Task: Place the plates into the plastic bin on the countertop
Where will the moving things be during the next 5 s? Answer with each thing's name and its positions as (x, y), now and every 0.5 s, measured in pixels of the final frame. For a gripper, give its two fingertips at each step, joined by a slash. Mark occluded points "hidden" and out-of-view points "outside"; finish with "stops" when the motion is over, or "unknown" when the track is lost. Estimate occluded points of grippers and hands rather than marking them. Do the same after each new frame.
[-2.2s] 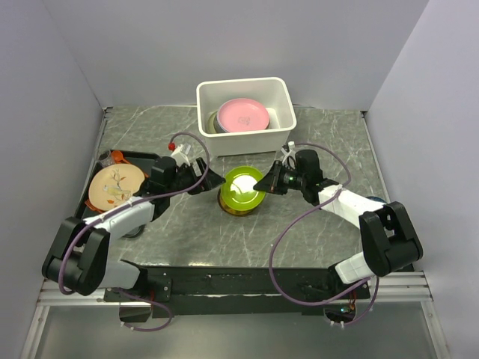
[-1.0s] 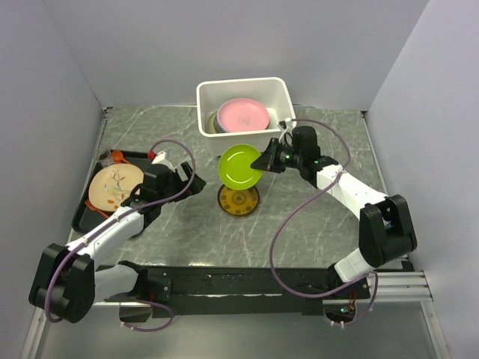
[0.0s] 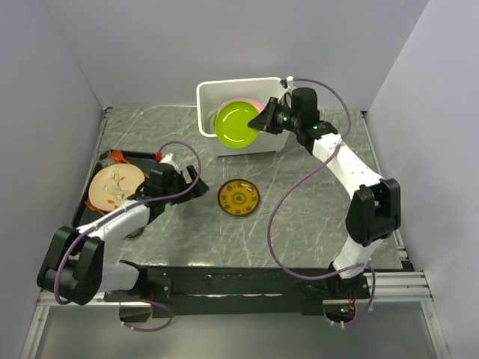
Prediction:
lime green plate: (237, 124) (241, 104) (241, 97) (241, 99) (242, 106) (242, 113) (245, 117) stops
robot's left gripper: (188, 195)/(208, 187) (186, 194)/(206, 186) (185, 194)/(205, 187) (185, 195)/(205, 188) (184, 195)/(204, 188) (184, 195)/(204, 188) (184, 195)/(204, 188) (185, 196)/(206, 189) (195, 200)/(213, 194) (212, 202)/(225, 199) (219, 201)/(224, 199)
robot's right gripper: (250, 124)/(251, 124) (252, 105)/(253, 105) (252, 100)/(252, 100) (250, 100)/(251, 100) (251, 103)/(252, 103) (249, 114)/(255, 117) (250, 106)/(263, 111) (254, 93)/(269, 98) (265, 119)/(279, 124) (271, 148)/(286, 151) (273, 162)/(287, 166)

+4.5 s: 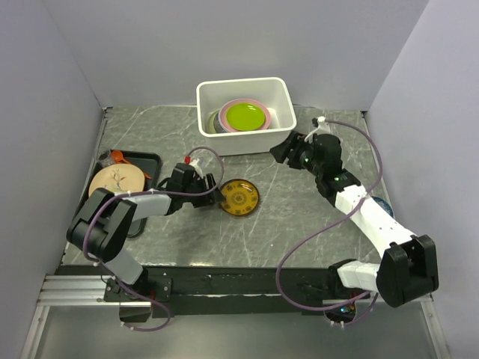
yellow patterned plate with brown rim: (239, 197) (239, 197) (240, 196) (240, 195) (236, 190) (235, 191) (234, 192) (236, 194) (241, 192) (242, 179) (234, 144)
robot's left gripper: (213, 202)/(225, 199) (220, 200)/(224, 199) (222, 198)/(222, 198) (221, 193)/(221, 193) (216, 190)/(217, 189) (216, 191)/(216, 191) (215, 193)/(215, 193) (204, 191)/(221, 186) (201, 192)/(219, 186) (188, 186)/(207, 178) (179, 192)/(199, 184)
robot's right gripper: (272, 149)/(286, 153) (273, 162)/(287, 167) (269, 173)/(282, 177) (265, 178)/(277, 182) (253, 187)/(263, 190) (244, 195)/(252, 197) (244, 195)/(244, 195) (245, 197)/(246, 197) (252, 194)/(252, 195) (252, 185)/(253, 185) (242, 153)/(243, 153)

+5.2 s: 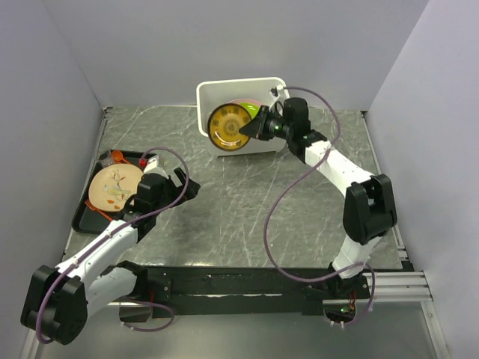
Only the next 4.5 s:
yellow patterned plate with brown rim: (230, 127) (230, 103) (231, 100) (235, 101) (236, 104) (237, 111) (240, 116) (247, 117) stops
robot's right gripper: (241, 130)/(242, 130) (240, 108)/(241, 108) (240, 104)/(240, 104) (244, 104)/(244, 104) (243, 108)/(244, 108) (244, 114)/(246, 116) (244, 116)/(257, 123) (246, 106)/(265, 112) (254, 99)/(275, 104) (274, 128)/(296, 132)

